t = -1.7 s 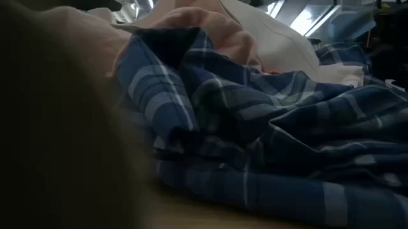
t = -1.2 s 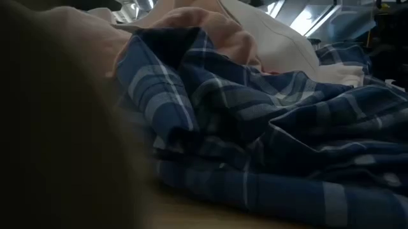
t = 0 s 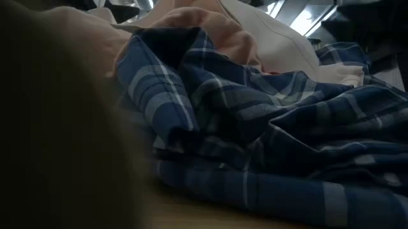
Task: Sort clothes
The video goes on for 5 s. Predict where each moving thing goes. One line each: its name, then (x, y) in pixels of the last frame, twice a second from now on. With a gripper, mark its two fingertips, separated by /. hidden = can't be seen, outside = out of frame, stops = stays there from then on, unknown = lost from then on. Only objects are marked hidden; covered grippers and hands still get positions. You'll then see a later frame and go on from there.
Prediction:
white garment: (258, 41) (258, 41) (258, 41) (258, 41) (258, 41) (258, 41) (251, 22) (234, 9) hidden hidden hidden
robot's right gripper: outside/(301, 10) outside outside outside (235, 18)/(221, 20) (226, 19)/(225, 19) outside outside outside (189, 26)/(189, 26) (191, 29)/(193, 27)

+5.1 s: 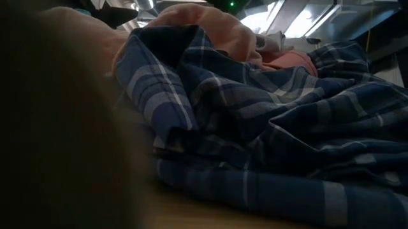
peach garment: (153, 41) (153, 41) (153, 41) (153, 41) (153, 41) (153, 41) (153, 42) (154, 43) (175, 2) (188, 10) hidden
robot's left gripper: (135, 12)/outside (134, 15)/outside (134, 16)/outside (134, 17)/outside (134, 16)/outside (134, 18)/outside stops
robot's right gripper: (191, 28)/(193, 25) outside outside (184, 18)/(171, 14) (148, 49)/(143, 42) outside (226, 38)/(204, 30) (203, 34)/(201, 33) outside outside (204, 24)/(204, 24)

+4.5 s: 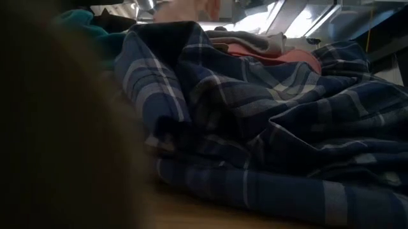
robot's left gripper: (133, 21)/(124, 3) (133, 21)/(124, 3) (133, 21)/(124, 3) (133, 24)/(123, 6) (133, 24)/(123, 6) (133, 24)/(123, 6) (133, 25)/(123, 7) (128, 44)/(118, 29) stops
robot's right gripper: outside (204, 24)/(204, 24) (204, 36)/(204, 35) (203, 24)/(203, 18) (213, 29)/(210, 25) outside outside outside (97, 46)/(51, 14) (134, 130)/(64, 87) (118, 163)/(104, 154)

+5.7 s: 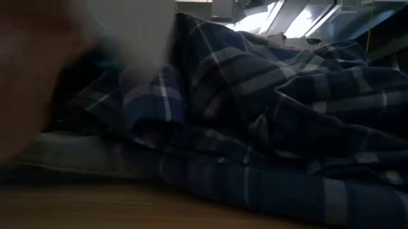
cream and pink garment: (67, 51) (137, 11) (201, 6) hidden hidden hidden hidden hidden hidden hidden hidden
robot's left gripper: (124, 54)/(115, 40) (122, 61)/(112, 48) (122, 59)/(113, 45) (128, 14)/outside outside (111, 1)/outside stops
robot's right gripper: outside outside outside (209, 8)/(209, 8) (211, 22)/(211, 22) (209, 30)/(209, 29) outside outside outside outside outside

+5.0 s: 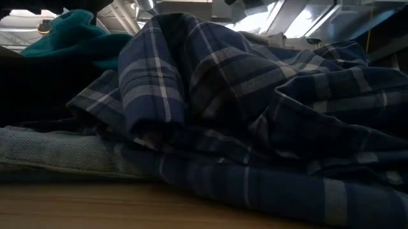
gray and white sock: (255, 43) (255, 43) (255, 43) (255, 44) (247, 36) (237, 26) (226, 17) (236, 29) hidden hidden hidden
robot's left gripper: outside outside outside outside outside (111, 1)/outside (111, 1)/outside (111, 0)/outside (111, 0)/outside (111, 1)/outside (111, 8)/outside
robot's right gripper: outside (253, 25)/(231, 21) (248, 46)/(232, 41) (237, 52)/(227, 49) (223, 45)/(222, 45) outside outside (215, 14)/(215, 13) (211, 42)/(211, 40) (184, 8)/(182, 7) (188, 12)/(176, 7)

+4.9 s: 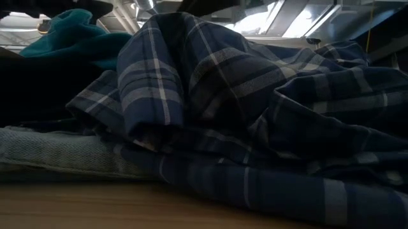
light gray cloth: hidden hidden hidden hidden hidden (178, 13) (163, 13) (179, 11) (204, 17) hidden hidden
robot's left gripper: (111, 7)/outside (117, 25)/(105, 10) (117, 65)/(110, 57) (131, 97)/(128, 96) (137, 95)/(137, 95) outside outside outside (197, 17)/(197, 17) (186, 13)/(191, 9) outside
robot's right gripper: (184, 9)/(174, 6) outside (263, 8)/(242, 3) (276, 42)/(258, 34) (275, 43)/(257, 34) (272, 43)/(256, 34) (275, 52)/(258, 41) (277, 58)/(260, 46) (278, 59)/(261, 47) stops

